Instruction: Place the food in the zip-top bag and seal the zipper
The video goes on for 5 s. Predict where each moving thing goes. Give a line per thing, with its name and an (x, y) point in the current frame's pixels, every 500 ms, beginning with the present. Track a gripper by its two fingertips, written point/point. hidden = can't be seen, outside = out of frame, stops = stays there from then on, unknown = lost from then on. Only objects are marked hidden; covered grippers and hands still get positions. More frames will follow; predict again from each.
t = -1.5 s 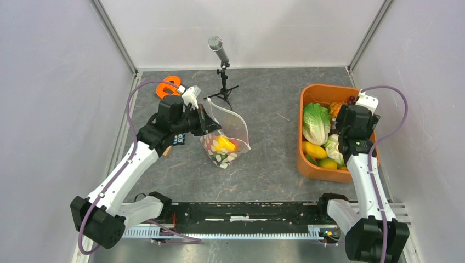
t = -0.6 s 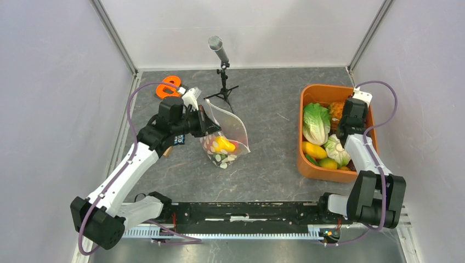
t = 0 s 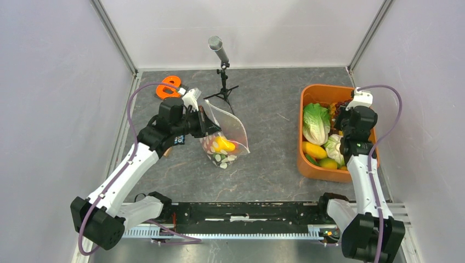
bunch of red grapes: (347, 114) (342, 115) (337, 117) (336, 125) (335, 123) (334, 121) (323, 117) (310, 113) (305, 114) (276, 120) (251, 121)
robot's right gripper: (340, 115)/(340, 115) (324, 116)/(324, 116) (317, 119)/(329, 120) (332, 110)/(352, 115) (331, 122)/(348, 128) (336, 119)/(340, 121) (340, 107)/(343, 108) (320, 99)/(323, 98) (309, 101)/(311, 100) (276, 108)/(278, 107) (251, 107)/(252, 105)

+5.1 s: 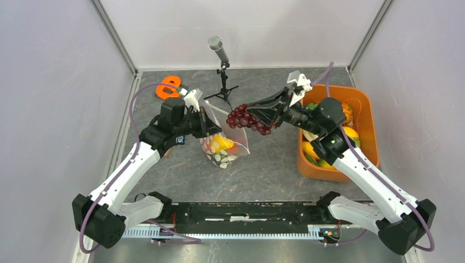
clear polka-dot zip-top bag: (225, 137) (224, 138) (224, 138) (221, 137) (218, 137) (215, 136) stops
bunch of red grapes: (248, 120) (240, 125) (232, 130) (228, 130) (224, 130) (220, 130) (221, 131) stops
robot's left gripper: (221, 130)/(221, 130) (221, 130)/(221, 130) (220, 130)/(220, 130) (218, 130)/(218, 130) (213, 128)/(213, 128) (209, 127)/(209, 127) (207, 127)/(207, 127) (213, 127)/(213, 127) stops
robot's right gripper: (247, 106)/(248, 104) (233, 110)/(234, 108) (224, 118)/(226, 116) (219, 110)/(221, 108) (213, 115)/(215, 113) (203, 114)/(209, 107) (208, 115)/(219, 103) (270, 99)/(287, 95) (327, 119)/(347, 125) (340, 129)/(359, 137) (340, 128)/(360, 134)

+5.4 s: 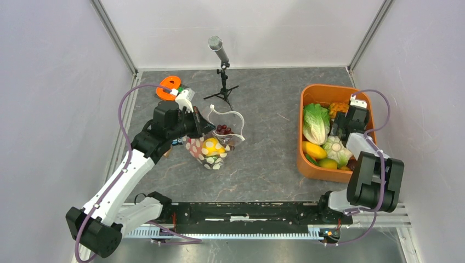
yellow lemon: hidden hidden hidden (316, 110) (284, 114) (244, 119) (223, 125) (218, 125) (215, 126) (213, 130) (210, 134)
robot's right gripper: (338, 131)/(355, 134) (335, 121)/(351, 124) (325, 114)/(340, 116) (309, 112)/(321, 110) (274, 120)/(283, 113) (234, 125)/(243, 116) (216, 132)/(225, 124) (209, 132)/(219, 123) (207, 134)/(216, 125) (208, 134)/(218, 125) (215, 132)/(221, 124)

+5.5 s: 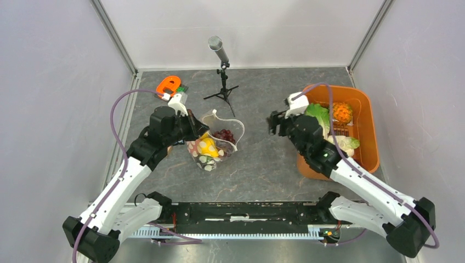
oblong yellow mango: hidden (314, 150) (314, 150) (314, 138) (314, 123) (315, 109) (298, 115) (278, 125) (256, 133) (232, 130) (224, 131)
robot's right gripper: (268, 117)/(285, 112) (315, 130)/(338, 133) (310, 154)/(333, 155) (308, 154)/(320, 155) (318, 132)/(330, 134) (316, 123)/(328, 124) (297, 126)/(307, 122) (284, 131)/(292, 126) (260, 149)/(265, 141) (236, 142)/(243, 132) (238, 140)/(245, 130)

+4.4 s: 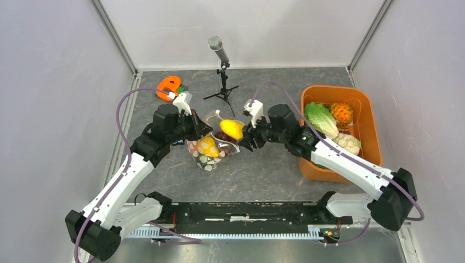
oblong yellow mango: (232, 129) (225, 131) (220, 131) (217, 133) (218, 135) (220, 137) stops
robot's right gripper: (239, 142)/(246, 133) (238, 141)/(245, 131) (230, 140)/(236, 129) (228, 138)/(236, 125) (231, 142)/(242, 126) (240, 138)/(254, 133) (248, 129)/(261, 128) (235, 133)/(246, 132) (234, 134)/(247, 131) (226, 130)/(234, 116) (223, 128)/(227, 118)

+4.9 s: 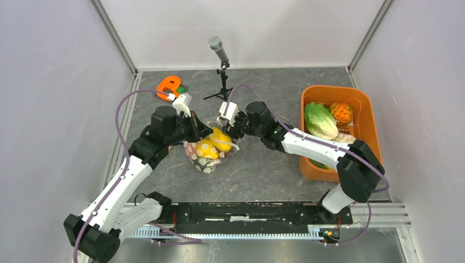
clear polka-dot zip-top bag: (211, 145) (212, 145) (214, 145) (226, 144) (241, 137) (241, 132) (241, 129) (241, 130) (243, 129) (246, 127) (246, 126)
bunch of red grapes: hidden hidden hidden (237, 149) (249, 144) (249, 137) (250, 134) stops
yellow lemon: hidden hidden hidden (220, 130) (244, 122) (243, 118) (243, 116) (243, 116) (246, 116) (252, 116) (254, 118)
oblong yellow mango: (220, 139) (220, 140) (221, 142) (227, 147) (239, 139) (239, 135) (240, 133) (240, 134) (240, 133) (240, 131) (238, 129)
robot's left gripper: (213, 130)/(213, 130) (213, 131)/(213, 131) (212, 131)/(212, 131) (212, 131)/(222, 132) (221, 137)/(231, 144) (226, 146)/(237, 157) (229, 155)/(240, 167) (238, 160)/(253, 172) (240, 154)/(250, 158) (239, 150)/(239, 150) (237, 144)/(241, 147)
robot's right gripper: (222, 131)/(227, 119) (223, 124)/(225, 120) (226, 122)/(226, 122) (244, 124)/(244, 124) (259, 120)/(259, 120) (255, 109)/(255, 109) (259, 108)/(259, 108) (260, 109)/(260, 109) (261, 109)/(261, 109) (262, 111)/(262, 111) (259, 113)/(259, 113)

